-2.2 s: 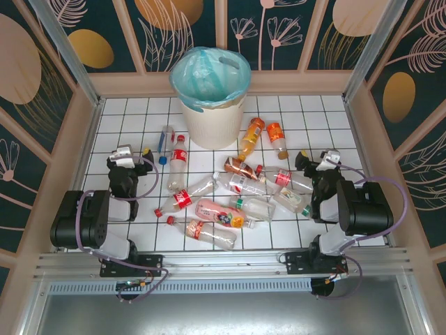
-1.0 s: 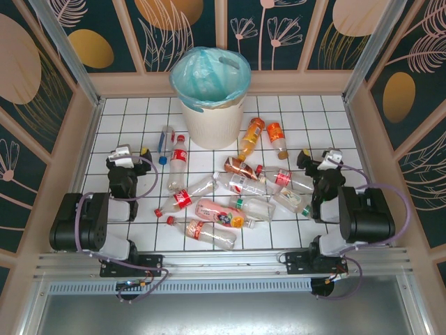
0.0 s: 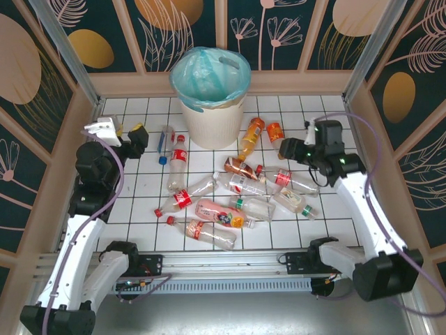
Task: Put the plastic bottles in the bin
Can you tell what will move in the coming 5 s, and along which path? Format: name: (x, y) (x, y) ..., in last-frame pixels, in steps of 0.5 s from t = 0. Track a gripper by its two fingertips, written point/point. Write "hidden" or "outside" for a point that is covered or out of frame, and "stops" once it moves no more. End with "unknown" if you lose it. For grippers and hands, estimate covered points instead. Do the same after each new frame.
clear bottle with pinkish-red label: (289, 179) (289, 179) (289, 179) (290, 180) (290, 180) (290, 180) (290, 180) (290, 180) (273, 133) (257, 85) (232, 50)
robot's left gripper: (121, 124)/(140, 123) (176, 146)/(191, 156) (200, 163)/(212, 176) (202, 164)/(214, 177) (202, 164)/(214, 177) (200, 163)/(213, 176) (198, 161)/(211, 174) (198, 161)/(211, 174) (197, 152)/(211, 166) (181, 104)/(200, 112) (180, 80)/(201, 81)
robot's right gripper: (276, 147)/(291, 144) (251, 162)/(258, 154) (251, 168)/(255, 158) (252, 170)/(256, 161) (256, 166)/(260, 157) (255, 162)/(260, 155) (255, 161)/(260, 153) (257, 162)/(260, 157) (265, 138)/(269, 133) (268, 66)/(275, 59) (211, 12)/(218, 3)

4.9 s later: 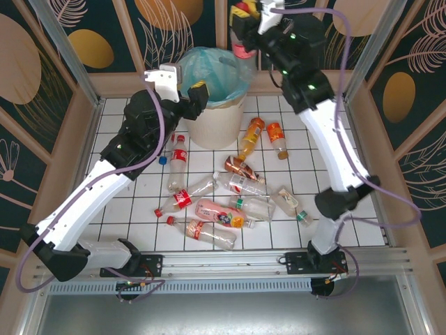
clear cola bottle with red label: (188, 195) (188, 195) (188, 195) (188, 195) (188, 195) (188, 195) (188, 195) (188, 197) (188, 198) (188, 192) (187, 185)
robot's left gripper: (180, 78)/(201, 80) (165, 84)/(187, 84) (163, 89)/(185, 88) (169, 93)/(191, 93) (182, 119)/(201, 123) (136, 173)/(155, 167) (104, 185)/(122, 175) (93, 190)/(108, 178) (96, 189)/(111, 178) (94, 186)/(109, 174) (84, 161)/(100, 150)
robot's right gripper: (226, 11)/(234, 1) (193, 50)/(198, 42) (191, 52)/(200, 39) (206, 41)/(217, 28) (213, 151)/(220, 139) (173, 209)/(169, 194) (153, 210)/(146, 197) (151, 214)/(143, 201) (153, 215)/(145, 203) (144, 207)/(141, 201) (139, 194)/(136, 188)

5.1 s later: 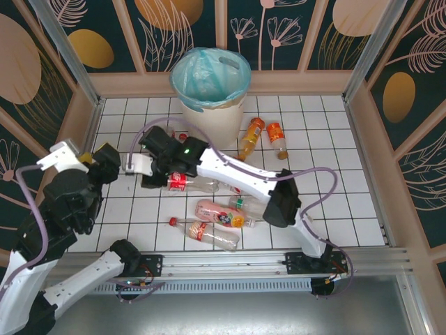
clear cola bottle with red label: (187, 184) (205, 140) (222, 90) (226, 65) (226, 75) (227, 94) (228, 98) hidden (229, 96) stops
robot's left gripper: (88, 154)/(105, 143) (117, 109)/(137, 103) (148, 71)/(168, 68) (177, 59)/(197, 58) (194, 65)/(212, 65) (192, 66)/(211, 65) (190, 67)/(208, 66) (158, 116)/(176, 115) (147, 177)/(165, 173) (140, 202)/(158, 197) (125, 210)/(142, 203)
robot's right gripper: (137, 186)/(135, 179) (152, 146)/(152, 138) (205, 57)/(210, 48) (206, 19)/(211, 12) (210, 47)/(214, 42) (204, 54)/(210, 45) (200, 51)/(207, 41) (173, 98)/(179, 85) (175, 185)/(179, 173) (172, 224)/(174, 211) (169, 234)/(170, 221)

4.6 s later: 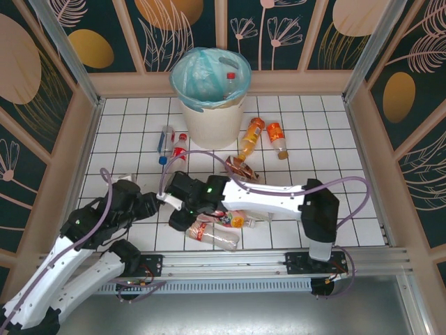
clear cola bottle with orange-red label: (206, 234) (206, 234) (206, 234) (205, 230) (205, 217) (213, 158) (218, 88) (215, 70) (212, 84) (214, 90) (217, 96)
robot's left gripper: (136, 204)/(154, 198) (123, 210)/(140, 202) (117, 205)/(134, 196) (112, 198)/(129, 190) (109, 166)/(126, 159) (141, 116)/(156, 112) (166, 72)/(178, 70) (190, 57)/(203, 55) (192, 61)/(207, 59) (191, 63)/(207, 61) (190, 64)/(206, 63)
robot's right gripper: (171, 229)/(172, 216) (168, 234)/(168, 220) (169, 237)/(170, 224) (168, 236)/(168, 229) (160, 206)/(161, 199) (176, 128)/(178, 121) (204, 47)/(210, 39) (198, 25)/(205, 19) (190, 56)/(195, 51) (190, 60)/(198, 52) (189, 61)/(197, 52)

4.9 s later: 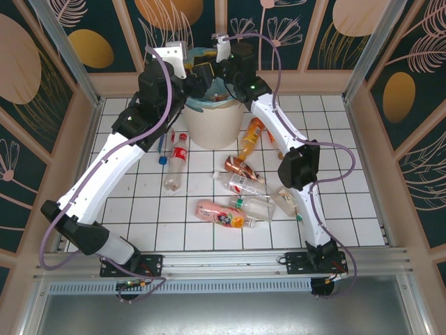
robot's left gripper: (190, 64)/(206, 63) (182, 82)/(198, 81) (172, 128)/(188, 128) (176, 167)/(191, 169) (173, 183)/(188, 183) (172, 185)/(186, 185) stops
robot's right gripper: (189, 61)/(197, 52) (182, 63)/(191, 52) (191, 132)/(197, 120) (218, 172)/(225, 161) (206, 181)/(212, 170) (205, 182)/(210, 170) (204, 181)/(209, 169) (205, 181)/(210, 169) (207, 183)/(211, 171) stops

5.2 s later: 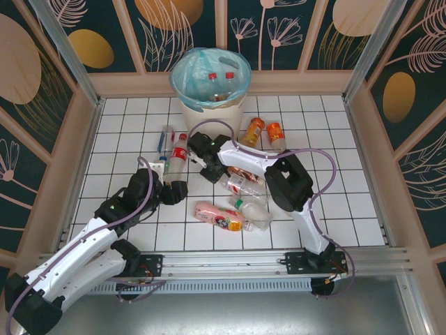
clear water bottle with white cap: (242, 186) (242, 175) (240, 170) (231, 107) (222, 59) (215, 67) (218, 81) (221, 89) stops
robot's left gripper: (169, 183)/(185, 183) (166, 180)/(181, 180) (157, 164)/(171, 163) (143, 122)/(156, 123) (136, 84)/(152, 79) (155, 85)/(171, 80) (164, 91)/(181, 87) (164, 92)/(181, 88) (164, 93)/(180, 89) (163, 94)/(179, 90) (162, 99)/(179, 95)
robot's right gripper: (207, 180)/(210, 173) (202, 162)/(204, 154) (195, 152)/(198, 144) (188, 109)/(192, 97) (206, 16)/(215, 5) (198, 43)/(204, 36) (202, 62)/(208, 55) (204, 66)/(208, 61) (202, 63)/(205, 60) (197, 54)/(208, 40) (195, 70)/(205, 58)

